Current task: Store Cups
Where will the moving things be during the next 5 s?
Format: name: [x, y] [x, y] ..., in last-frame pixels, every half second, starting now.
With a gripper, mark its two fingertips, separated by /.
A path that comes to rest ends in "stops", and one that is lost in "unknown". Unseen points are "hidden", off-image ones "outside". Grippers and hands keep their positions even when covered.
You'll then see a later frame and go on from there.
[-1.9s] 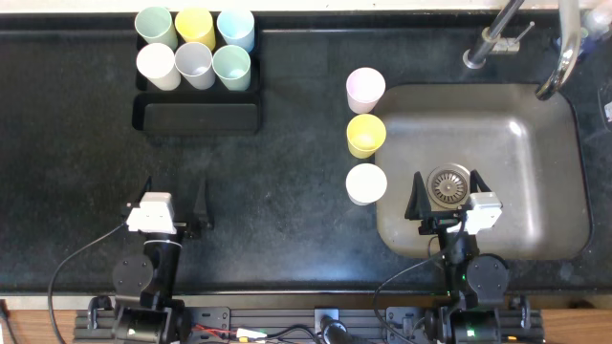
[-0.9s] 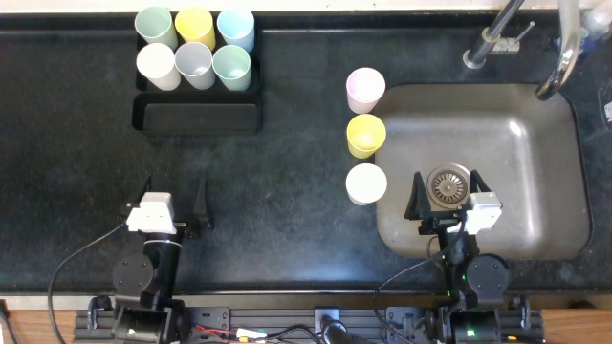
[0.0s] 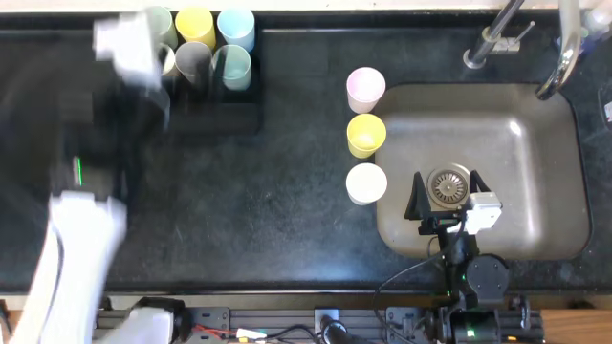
pink cup: [365, 90] [365, 90] [364, 89] [348, 81] [285, 45] [162, 83] [142, 97] [147, 99] [148, 102] [147, 105] hidden
left gripper: [168, 50]/[223, 53] [303, 38]/[350, 41] [326, 78]/[360, 78] [329, 78]/[335, 78] [264, 48]/[269, 45] [147, 89]/[151, 85] [128, 103]/[133, 100] [133, 105]/[137, 102] [127, 115]/[146, 98] [151, 114]/[185, 84] [226, 113]/[262, 84]

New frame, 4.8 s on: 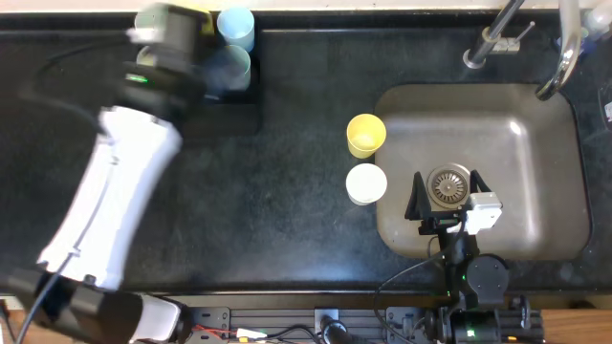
yellow cup: [365, 136] [365, 136] [364, 135] [348, 132] [283, 118] [218, 103] [184, 97] [187, 101] [193, 104] stops
left gripper: [196, 99]/[232, 69] [270, 132]/[306, 106] [332, 156]/[362, 137] [329, 140]/[334, 137] [266, 125]/[271, 121] [203, 109]/[208, 106] [170, 103]/[175, 99] [172, 107]/[177, 103] [172, 119]/[190, 101] [156, 140]/[191, 107] [146, 164]/[192, 144]

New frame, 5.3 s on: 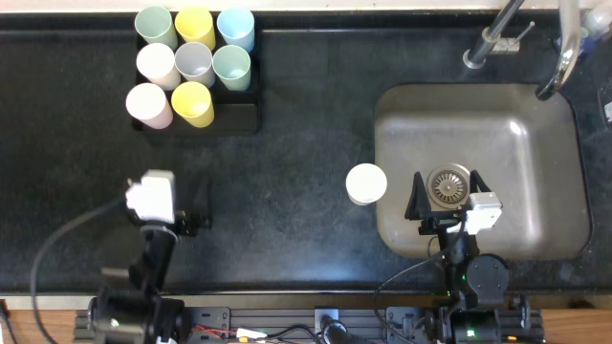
white cup: [366, 184] [366, 184] [366, 184] [366, 184] [366, 184] [366, 184] [366, 184] [366, 184] [365, 186] [326, 155] [267, 99]
right gripper: [418, 172]/[474, 170] [418, 172]/[474, 170] [418, 172]/[474, 170] [418, 172]/[474, 170] [421, 169]/[475, 160] [381, 190]/[430, 173] [364, 196]/[407, 172] [374, 182]/[408, 162] [373, 179]/[386, 171] [337, 144]/[342, 141] [279, 90]/[284, 86]

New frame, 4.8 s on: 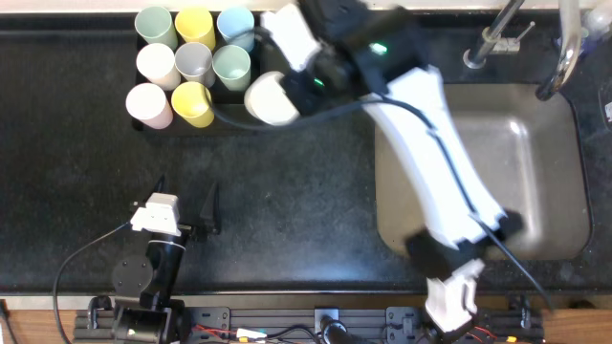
white cup: [273, 98] [259, 101] [248, 104] [243, 107] [239, 110] stops
right gripper: [286, 89]/[291, 85] [269, 92]/[274, 88] [255, 95]/[261, 91] [249, 99]/[258, 92] [244, 103]/[256, 94] [287, 81]/[316, 67] [330, 59]/[375, 40] [399, 122]/[451, 122] [420, 160]/[476, 163] [410, 183]/[469, 178] [422, 171]/[481, 170]

